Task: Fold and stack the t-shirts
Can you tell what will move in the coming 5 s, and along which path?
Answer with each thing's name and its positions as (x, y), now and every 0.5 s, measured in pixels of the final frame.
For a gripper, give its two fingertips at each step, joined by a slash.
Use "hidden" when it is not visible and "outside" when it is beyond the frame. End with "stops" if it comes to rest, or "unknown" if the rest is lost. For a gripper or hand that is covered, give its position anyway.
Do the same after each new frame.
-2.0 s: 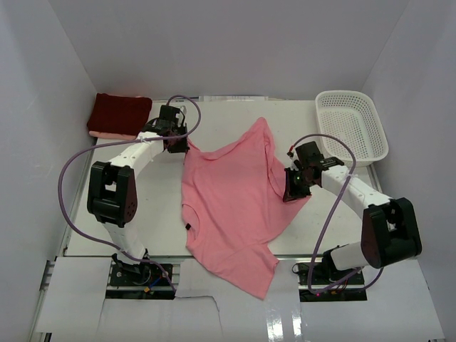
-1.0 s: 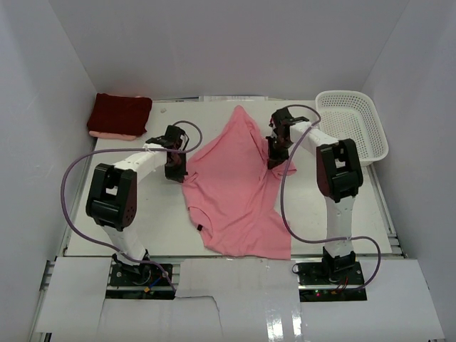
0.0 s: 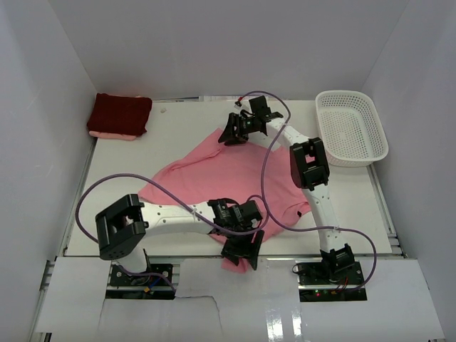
robot's left gripper: (238, 264)/(256, 268) (203, 185)/(226, 180) (202, 151)/(225, 151) (203, 138)/(222, 147) (214, 135)/(225, 141) (218, 134)/(227, 138) (221, 135)/(230, 138) (222, 137)/(230, 140) (225, 141)/(229, 142) (227, 140)/(228, 140) (190, 110)/(191, 110)
robot's right gripper: (219, 140)/(226, 143) (252, 114)/(263, 116) (287, 156)/(303, 157) (290, 161)/(306, 162) (288, 161)/(303, 162) (287, 160)/(303, 162) (287, 160)/(303, 162) (287, 160)/(303, 161) (287, 162)/(303, 163) (288, 164)/(304, 166) (288, 154)/(304, 156)

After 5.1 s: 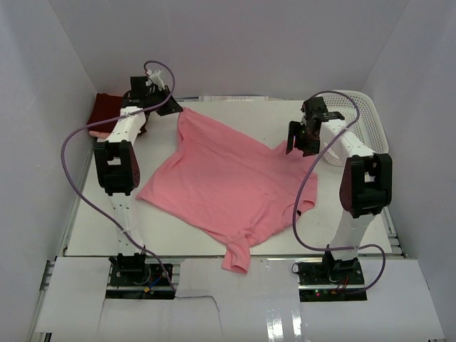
pink t-shirt: (231, 187) (228, 187) (228, 187) (226, 187) (224, 187) (224, 187) (224, 187) (224, 187) (224, 187) (224, 184) (223, 178)
robot's left gripper: (183, 109)/(184, 109) (174, 123)/(175, 123) (173, 123)/(174, 123) (167, 123)/(168, 123) (168, 123)/(168, 123) (168, 123)/(169, 123) (168, 124)/(169, 124) (168, 124)/(169, 124) (168, 124)/(169, 124) (169, 119)/(170, 119) (164, 120)/(164, 120)
robot's right gripper: (287, 152)/(304, 155) (281, 134)/(296, 137) (291, 138)/(305, 140) (295, 140)/(308, 142) (292, 138)/(305, 140) (287, 134)/(298, 136) (287, 133)/(297, 135) (291, 135)/(299, 137) (295, 137)/(295, 137) (290, 129)/(291, 129) (295, 110)/(295, 110)

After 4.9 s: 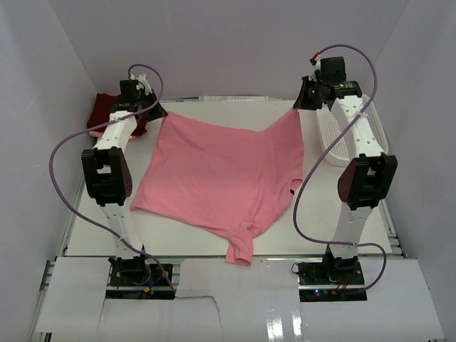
pink t-shirt: (223, 177) (223, 178) (238, 183) (262, 195) (258, 212) (242, 229) (224, 241) (224, 230) (229, 223) (228, 194) (231, 127)
robot's left gripper: (166, 114)/(167, 114) (150, 113)/(150, 113) (125, 149)/(126, 148) (121, 162)/(122, 162) (83, 171)/(84, 170) (49, 184)/(50, 184) (120, 175)/(121, 175) (150, 177)/(151, 176) (159, 153)/(160, 153) (158, 128)/(159, 128) (128, 91)/(129, 90)
robot's right gripper: (295, 106)/(295, 106) (299, 108)/(299, 108) (330, 118)/(331, 118) (381, 127)/(382, 126) (438, 160)/(439, 159) outside (332, 132)/(333, 132) (291, 146)/(291, 146) (277, 135)/(277, 135) (271, 108)/(272, 108) (304, 62)/(305, 62)

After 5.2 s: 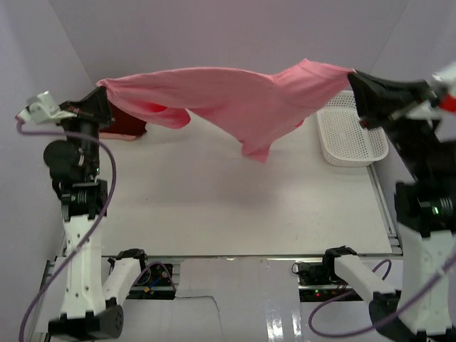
pink t-shirt: (232, 100) (243, 168) (228, 167) (221, 130) (230, 173) (223, 199) (216, 203) (218, 192) (219, 188) stops
robot's left gripper: (101, 86)/(101, 85) (83, 113)/(83, 112) (110, 127)/(111, 126) (85, 114)/(86, 113) (53, 121)/(54, 120) (108, 126)/(108, 126) (141, 140)/(141, 140) (152, 130)/(152, 129) (151, 128)/(151, 128) (148, 128)/(148, 128) (147, 129)/(147, 129)
robot's right gripper: (349, 67)/(350, 66) (386, 108)/(387, 107) (324, 87)/(325, 87) (340, 93)/(340, 93) (393, 126)/(394, 125) (323, 92)/(324, 91) (279, 124)/(279, 124) (268, 107)/(268, 107) (273, 105)/(274, 105) (274, 116)/(274, 116) (279, 113)/(279, 113)

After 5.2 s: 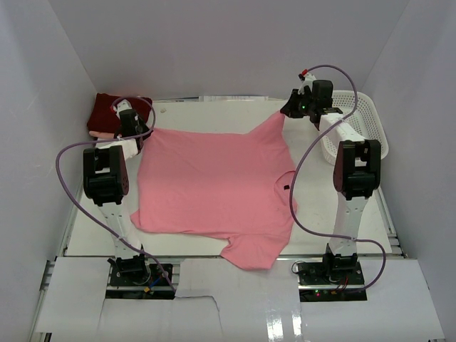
pink t-shirt: (219, 186) (219, 187) (219, 187) (219, 185) (219, 187) (219, 188) (218, 188) (218, 190) (219, 195) (219, 197) (219, 199)
robot's left gripper: (146, 129)/(147, 129) (149, 129)/(149, 129) (147, 132)/(148, 132) (142, 129)/(142, 129) (142, 131)/(143, 131) (143, 135)/(144, 134) (141, 132)/(142, 132) (141, 135)/(142, 135) (142, 142)/(142, 141) (142, 145)/(143, 145) (139, 148)/(139, 148)
robot's right gripper: (282, 109)/(282, 109) (285, 115)/(286, 115) (287, 117)/(287, 117) (288, 118)/(288, 118) (285, 122)/(285, 122) (285, 125)/(285, 125) (286, 128)/(287, 128) (286, 134)/(286, 134) (283, 142)/(284, 142) (284, 146)/(284, 146) (285, 153)/(285, 153)

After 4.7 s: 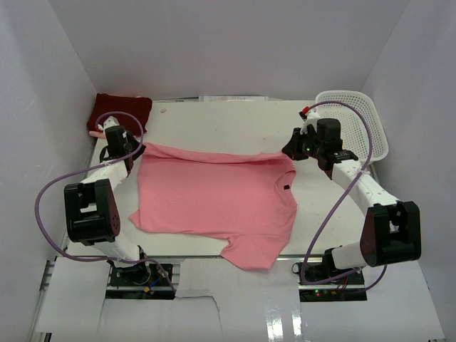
robot's left gripper: (141, 146)/(142, 145) (140, 151)/(140, 151) (140, 153)/(141, 152) (141, 157)/(141, 157) (141, 162)/(142, 161) (139, 162)/(140, 162) (144, 162)/(145, 161) (146, 163)/(147, 163) (147, 165)/(147, 165) (143, 170)/(143, 170) (138, 172)/(144, 163)
robot's right gripper: (283, 149)/(284, 149) (286, 157)/(286, 157) (291, 162)/(291, 162) (292, 170)/(292, 170) (294, 173)/(294, 173) (296, 173)/(297, 173) (294, 174)/(294, 174) (290, 179)/(291, 179) (287, 187)/(287, 187) (288, 195)/(288, 195) (284, 194)/(293, 195)

